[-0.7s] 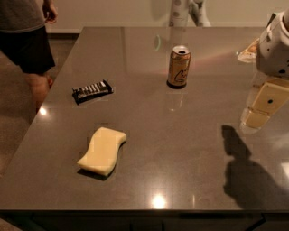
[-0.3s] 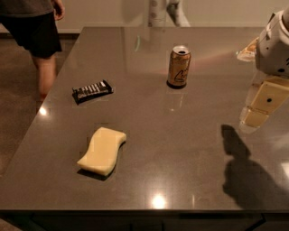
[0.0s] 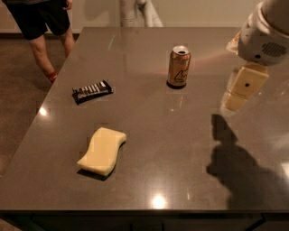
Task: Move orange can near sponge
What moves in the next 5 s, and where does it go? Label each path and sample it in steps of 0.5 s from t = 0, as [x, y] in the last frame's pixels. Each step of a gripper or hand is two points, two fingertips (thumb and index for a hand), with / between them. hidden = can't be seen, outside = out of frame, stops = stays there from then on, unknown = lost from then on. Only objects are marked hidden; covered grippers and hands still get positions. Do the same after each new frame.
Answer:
orange soda can: [179, 67] [179, 67] [179, 67] [179, 67] [179, 67] [179, 67] [179, 67] [178, 67] [176, 68] [172, 72] [163, 82]
robot gripper: [226, 113]/[227, 47] [204, 96]/[212, 38] [191, 85]/[203, 33] [181, 76]/[198, 31] [177, 73]/[196, 32] [174, 72]/[193, 36] [173, 73]/[189, 42] [174, 67]/[179, 53] [172, 70]/[177, 53] [169, 76]/[172, 56] [163, 88]/[166, 63]
human hand: [66, 5]/[64, 9] [31, 4]/[27, 6] outside outside outside outside outside outside outside outside outside

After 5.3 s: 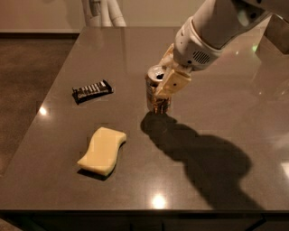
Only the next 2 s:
orange soda can: [158, 89] [150, 100] [143, 108] [137, 113] [131, 118]
robot gripper: [158, 96]/[160, 69] [150, 108]/[149, 78] [145, 114]/[141, 84] [140, 119]/[134, 87] [135, 124]/[127, 91]

